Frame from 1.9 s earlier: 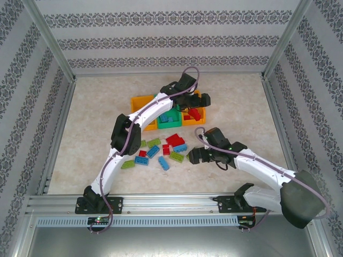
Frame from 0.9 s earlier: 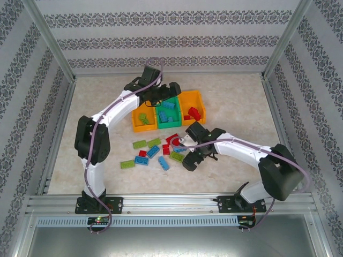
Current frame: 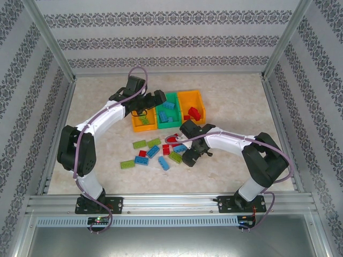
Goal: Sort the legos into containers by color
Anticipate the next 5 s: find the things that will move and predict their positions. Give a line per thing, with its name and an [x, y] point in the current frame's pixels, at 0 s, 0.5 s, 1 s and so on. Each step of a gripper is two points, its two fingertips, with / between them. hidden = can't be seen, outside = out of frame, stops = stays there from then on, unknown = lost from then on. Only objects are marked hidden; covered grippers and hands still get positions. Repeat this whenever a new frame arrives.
small lime green brick: hidden hidden hidden hidden hidden hidden hidden [184, 156] [175, 145] [155, 114] [148, 107]
robot's left gripper: [148, 107]/[163, 99] [146, 108]/[161, 100] [145, 108]/[160, 101] [145, 108]/[159, 100] [144, 108]/[158, 101] [142, 109]/[157, 101] [141, 110]/[155, 102] [137, 112]/[151, 104] [125, 116]/[140, 107] [114, 126]/[131, 118] [111, 146]/[128, 137]
robot's right gripper: [189, 161]/[199, 148] [189, 161]/[199, 148] [187, 162]/[196, 149] [188, 167]/[196, 155] [187, 162]/[194, 148] [187, 164]/[192, 151] [188, 162]/[191, 154] [190, 161]/[192, 156] [180, 152]/[182, 147] [151, 121]/[155, 118] [147, 112]/[151, 112]

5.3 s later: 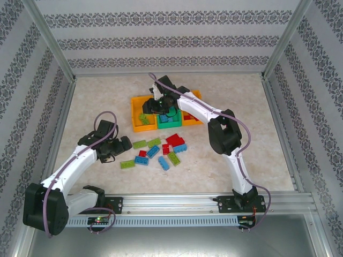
small lime green brick: [146, 109] [141, 114] stops
long lime green brick: [128, 164] [128, 164] [128, 164] [128, 164] [128, 164] [127, 166] [126, 168] [126, 169] [125, 166] [124, 162] [123, 158]
robot's left gripper: [110, 155]/[128, 146] [114, 164]/[132, 155] [115, 170]/[131, 160] [119, 174]/[132, 159] [124, 175]/[130, 158] [125, 175]/[129, 162] [124, 175]/[127, 167] [124, 174]/[127, 166] [120, 166]/[123, 158] [118, 161]/[123, 150] [120, 164]/[125, 153]
robot's right gripper: [145, 112]/[152, 113] [144, 112]/[153, 113] [146, 113]/[155, 114] [147, 113]/[156, 114] [147, 112]/[156, 114] [149, 113]/[157, 115] [151, 115]/[159, 117] [154, 120]/[163, 121] [158, 122]/[167, 123] [161, 126]/[170, 126] [161, 126]/[170, 127]

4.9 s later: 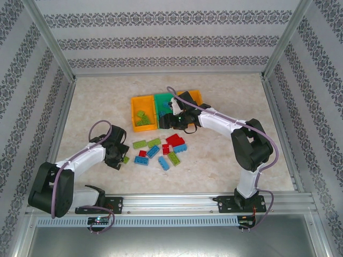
long lime green brick: [174, 158] [174, 158] [174, 158] [174, 158] [174, 158] [174, 158] hidden [169, 149] [152, 123] [143, 109] [140, 110]
long lime green brick: [123, 158] [123, 159] [121, 159] hidden hidden [147, 114] [150, 118] stops
robot's left gripper: [120, 164]/[125, 152] [120, 165]/[125, 157] [119, 164]/[124, 158] [119, 146]/[124, 140] [131, 114]/[137, 110] [142, 112]/[149, 108] [135, 112]/[151, 105] [127, 114]/[144, 108] [119, 119]/[137, 114] [118, 128]/[136, 123] [121, 136]/[139, 130]
robot's right gripper: [161, 126]/[170, 127] [162, 129]/[172, 130] [162, 129]/[172, 130] [167, 133]/[177, 133] [169, 149]/[179, 146] [170, 160]/[181, 155] [173, 164]/[183, 159] [174, 158]/[179, 155] [150, 126]/[155, 125] [142, 114]/[147, 115] [139, 112]/[149, 114]

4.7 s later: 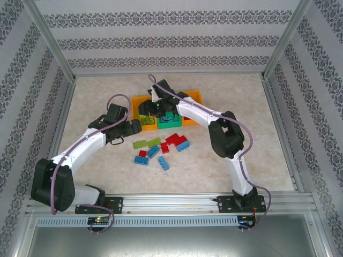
robot's left gripper: [119, 132]/[137, 127] [124, 140]/[142, 134] [131, 144]/[146, 139] [130, 148]/[145, 143] [131, 148]/[146, 144] [126, 151]/[141, 147] [124, 148]/[140, 145] [124, 144]/[141, 145] [126, 145]/[140, 147] [128, 145]/[139, 146] [129, 131]/[141, 131]
robot's right gripper: [140, 113]/[148, 114] [142, 112]/[152, 114] [160, 110]/[171, 112] [177, 116]/[189, 119] [180, 122]/[192, 125] [183, 122]/[194, 126] [183, 123]/[195, 126] [184, 123]/[196, 127] [186, 124]/[198, 128] [189, 126]/[202, 130] [191, 133]/[204, 135]

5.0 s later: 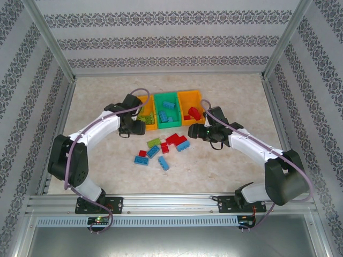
long blue brick: [183, 146] [183, 146] hidden hidden hidden hidden hidden hidden hidden hidden [171, 113]
robot's left gripper: [129, 131]/[140, 132] [137, 109]/[148, 109] [138, 109]/[153, 107] [140, 114]/[156, 110] [136, 117]/[152, 113] [131, 125]/[147, 121] [128, 141]/[146, 141] [124, 149]/[143, 148] [125, 151]/[144, 150] [126, 153]/[145, 152] [127, 155]/[146, 154]
robot's right gripper: [191, 133]/[204, 135] [181, 143]/[195, 142] [178, 152]/[194, 147] [176, 152]/[189, 145] [177, 150]/[187, 145] [169, 119]/[179, 117] [162, 109]/[172, 110] [163, 111]/[173, 113] [162, 111]/[173, 112] [162, 110]/[173, 112] [160, 109]/[173, 111]

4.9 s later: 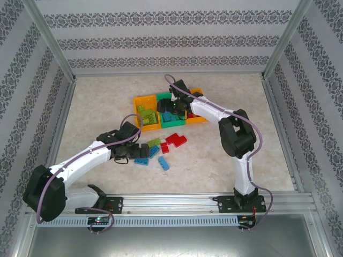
long blue brick: [141, 161] [141, 161] [141, 161] hidden hidden hidden hidden hidden [175, 111] stops
robot's left gripper: [127, 155]/[146, 153] [127, 155]/[146, 154] [127, 155]/[146, 154] [129, 161]/[148, 162] [133, 161]/[148, 162] [135, 159]/[146, 160] [147, 128]/[159, 129] [166, 99]/[177, 99] [164, 102]/[180, 101] [155, 99]/[173, 98] [143, 108]/[161, 106]
robot's right gripper: [160, 109]/[173, 111] [160, 105]/[176, 108] [161, 96]/[178, 100] [176, 105]/[194, 108] [196, 121]/[214, 124] [202, 129]/[220, 132] [194, 139]/[213, 138] [183, 157]/[200, 149] [178, 169]/[190, 160] [165, 172]/[176, 160] [160, 170]/[168, 162]

